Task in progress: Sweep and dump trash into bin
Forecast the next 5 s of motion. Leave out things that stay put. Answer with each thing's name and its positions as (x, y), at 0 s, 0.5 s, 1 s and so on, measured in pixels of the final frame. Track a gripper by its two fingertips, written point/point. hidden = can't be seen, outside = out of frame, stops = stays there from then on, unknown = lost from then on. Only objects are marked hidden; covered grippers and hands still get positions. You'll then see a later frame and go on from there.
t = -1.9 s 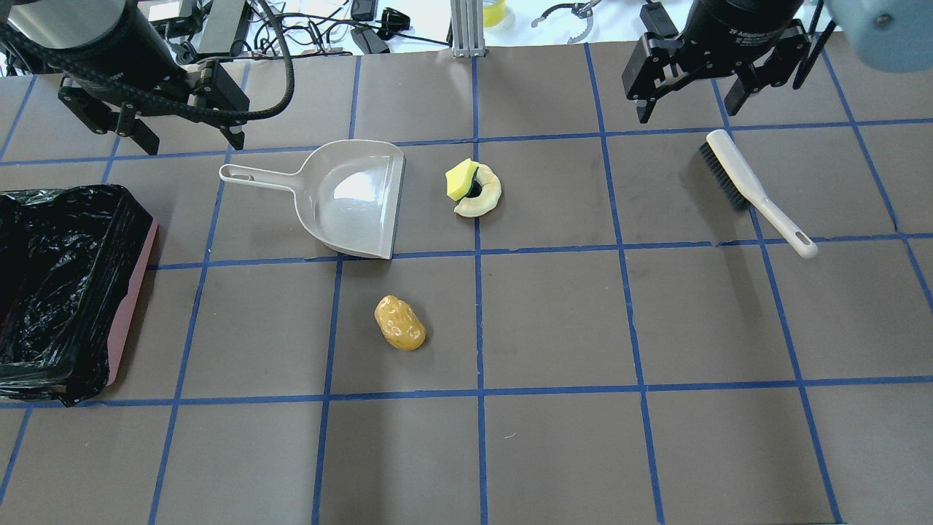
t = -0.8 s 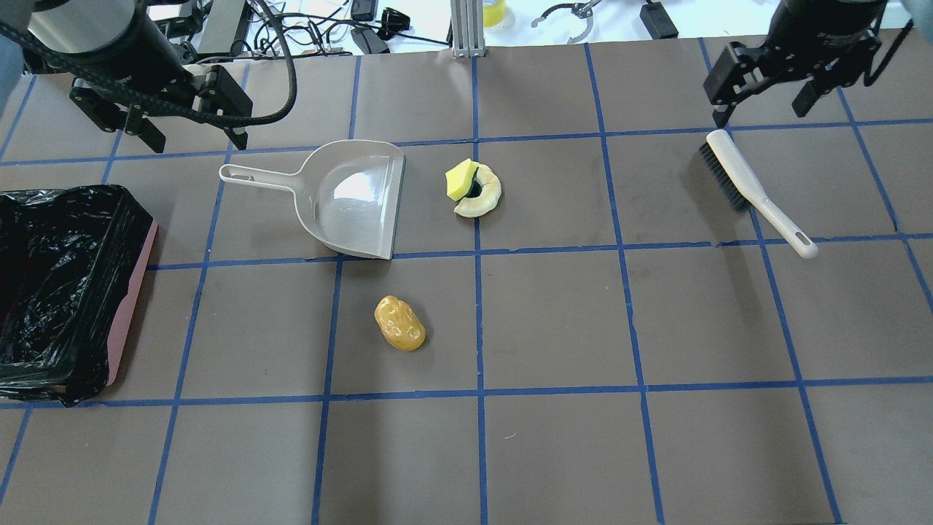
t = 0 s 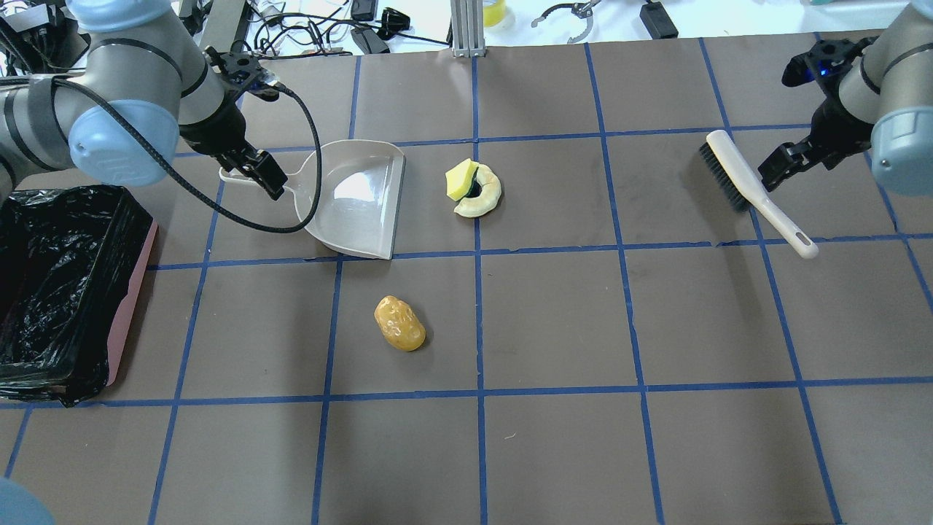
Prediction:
white hand brush with black bristles: (752, 188) (752, 188) (752, 188) (752, 188) (752, 188) (745, 189) (752, 181) (717, 177) (636, 195) (563, 205) (526, 211)
robot's left gripper: (234, 171)/(278, 195) (254, 166)/(262, 209) (269, 162)/(259, 204) (264, 157)/(255, 199) (266, 162)/(259, 202) (266, 175)/(263, 190) stops
robot's right gripper: (766, 185)/(821, 166) (762, 217)/(805, 191) (760, 231)/(797, 207) (764, 243)/(797, 222) (768, 240)/(794, 224) (775, 236)/(786, 229) (782, 229)/(796, 222) (739, 226)/(755, 223) (631, 243)/(649, 243) (548, 253)/(564, 256) (505, 262)/(521, 265)

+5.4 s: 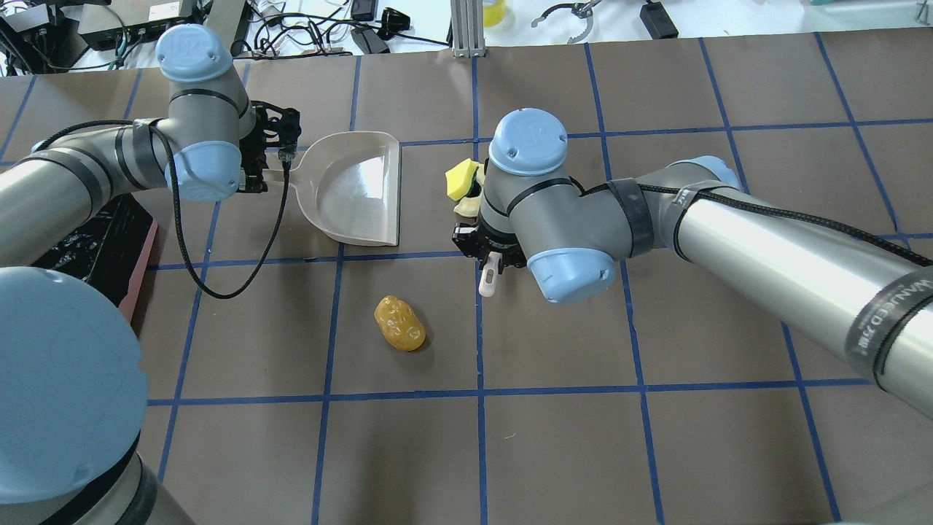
beige dustpan: (334, 187) (334, 187) (334, 187) (334, 187) (334, 187) (320, 195) (304, 204) (298, 263) (297, 308) (306, 310) (309, 303)
white hand brush with black bristles: (500, 216) (476, 215) (428, 210) (397, 215) (377, 221) (412, 249) (458, 282) (457, 336) (443, 366) (421, 355) (378, 337)
yellow and green sponge: (462, 179) (433, 178) (391, 167) (360, 161) hidden hidden (327, 176) (323, 233) (323, 274) (330, 278) (317, 271)
pale yellow curved pastry: (480, 193) (462, 190) hidden (367, 179) hidden hidden (341, 197) (337, 254) (338, 296) (345, 297) (341, 274)
golden potato: (399, 322) (399, 322) (399, 322) (399, 322) (399, 322) (399, 322) (399, 322) hidden hidden hidden (376, 289)
robot's left gripper: (265, 176)/(263, 191) (265, 175)/(264, 191) (265, 175)/(264, 190) (265, 175)/(264, 190) (265, 174)/(263, 190) (261, 171)/(259, 187) (232, 179)/(228, 196) (222, 247)/(218, 265) (220, 291)/(216, 309) (229, 293)/(225, 312) (231, 286)/(227, 305)
robot's right gripper: (482, 266)/(497, 270) (461, 261)/(476, 265) (406, 253)/(421, 256) (374, 262)/(389, 266) (348, 266)/(362, 271) (381, 264)/(397, 269) (433, 322)/(450, 328) (441, 397)/(459, 403) (417, 418)/(435, 424) (398, 404)/(414, 409) (348, 385)/(364, 391)

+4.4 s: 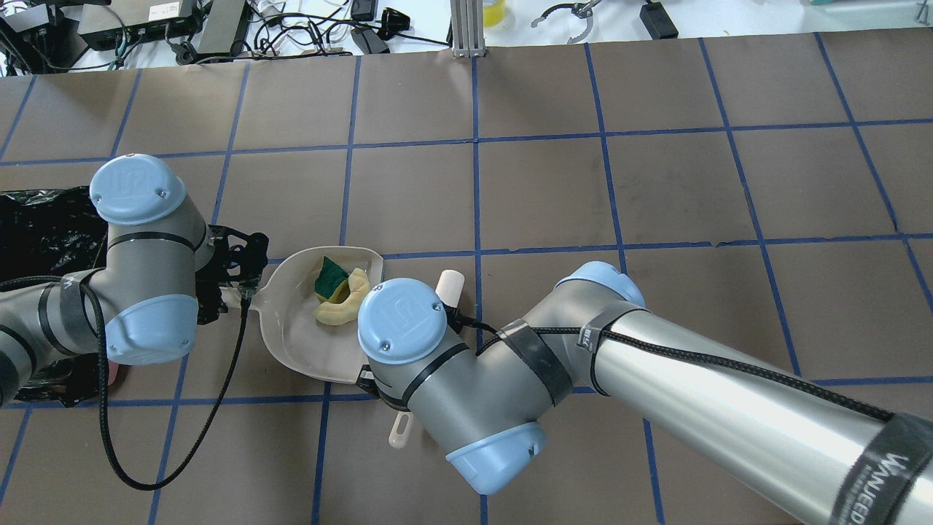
beige dustpan: (306, 311) (309, 304) (310, 300) (312, 296) (311, 294) stops
white hand brush with black bristles: (426, 357) (382, 339) (366, 335) (352, 333) (354, 335) (363, 336) (371, 334) (380, 333) (374, 328) (351, 312) (352, 316)
pale yellow curved pastry: (345, 299) (342, 277) hidden hidden hidden hidden hidden hidden hidden hidden hidden
golden potato: hidden (376, 289) (366, 285) (355, 280) (356, 280) (362, 283) (366, 286) (370, 285) (366, 283) hidden hidden
robot's left gripper: (228, 293)/(224, 311) (231, 288)/(228, 306) (232, 280)/(229, 299) (232, 277)/(228, 296) (233, 276)/(229, 294) (229, 271)/(226, 289) (228, 270)/(226, 289) (230, 272)/(227, 290) (235, 274)/(233, 292) stops
robot's right gripper: (400, 405)/(417, 411) (353, 385)/(369, 391) (327, 385)/(343, 392) (319, 378)/(335, 385) (322, 381)/(338, 387) (339, 383)/(355, 389) (346, 383)/(362, 388) (361, 383)/(378, 387) (354, 379)/(370, 383) (325, 358)/(340, 363) (322, 361)/(338, 365)

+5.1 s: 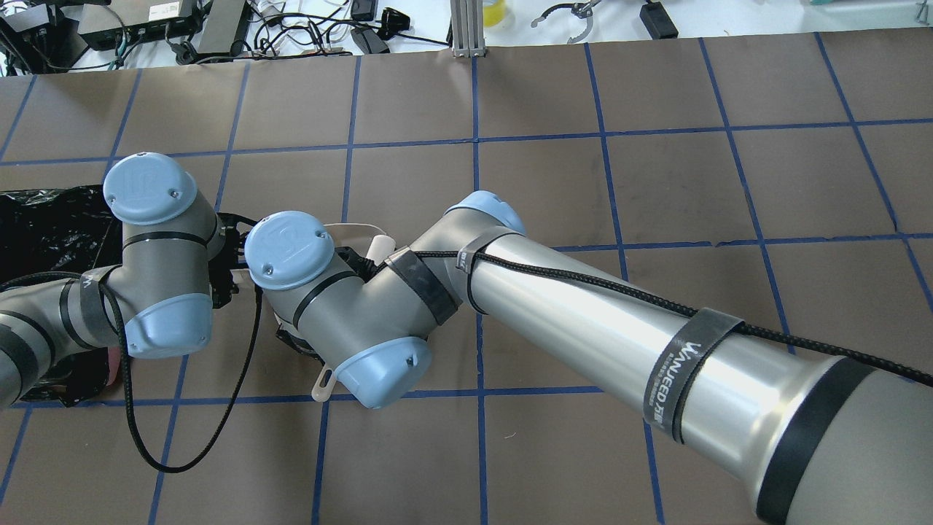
beige dustpan: (312, 289) (309, 279) (289, 236) (184, 250) (79, 264) (3, 262) (4, 217) (4, 172) (49, 124) (139, 73) (201, 98)
white hand brush with black bristles: (353, 316) (390, 303) (450, 258) (552, 221) (655, 184) (732, 160) (745, 170) (757, 179) (765, 185) stops
yellow and green sponge: hidden hidden (274, 203) hidden hidden hidden hidden hidden (91, 229) stops
pale yellow curved pastry: hidden hidden (286, 219) hidden hidden hidden hidden hidden (83, 273) stops
golden potato: hidden hidden (321, 227) hidden hidden hidden hidden hidden (99, 246) stops
robot's left gripper: (238, 274)/(235, 292) (244, 270)/(241, 288) (211, 236)/(210, 255) (65, 221)/(63, 240) outside outside outside outside outside (21, 50)/(26, 74) (183, 111)/(189, 128)
robot's right gripper: (327, 363)/(343, 368) (366, 354)/(383, 359) (435, 311)/(454, 316) (542, 261)/(562, 264) (689, 214)/(709, 216) (737, 206)/(754, 207) (751, 221)/(768, 221) (766, 228)/(782, 227) (774, 233)/(790, 232) stops

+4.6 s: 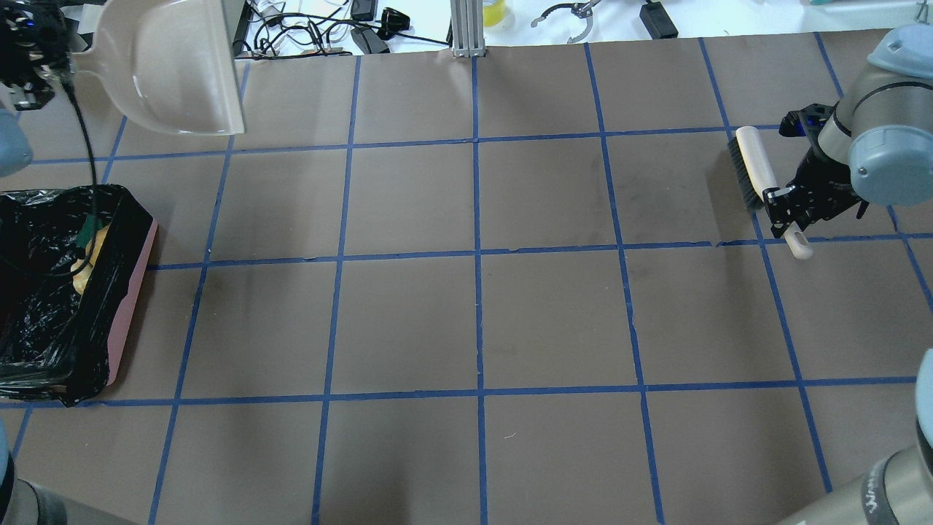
beige dustpan: (155, 64) (211, 105) (267, 145) (323, 186) (329, 191) stops
robot's left gripper: (52, 60)/(58, 82) (204, 123)/(208, 139) (257, 171)/(256, 186) (259, 180)/(256, 195) (263, 181)/(260, 196) (262, 173)/(259, 194) (264, 131)/(260, 178) (234, 133)/(255, 183) (206, 176)/(261, 210) (203, 188)/(279, 186) (198, 187)/(277, 176)
robot's right gripper: (774, 236)/(789, 235) (773, 239)/(788, 238) (772, 240)/(788, 239) (768, 239)/(791, 238) (761, 238)/(796, 236) (762, 231)/(800, 230) (769, 198)/(817, 196) (737, 177)/(798, 174) (690, 182)/(759, 179) (636, 174)/(714, 178) (625, 168)/(705, 172)

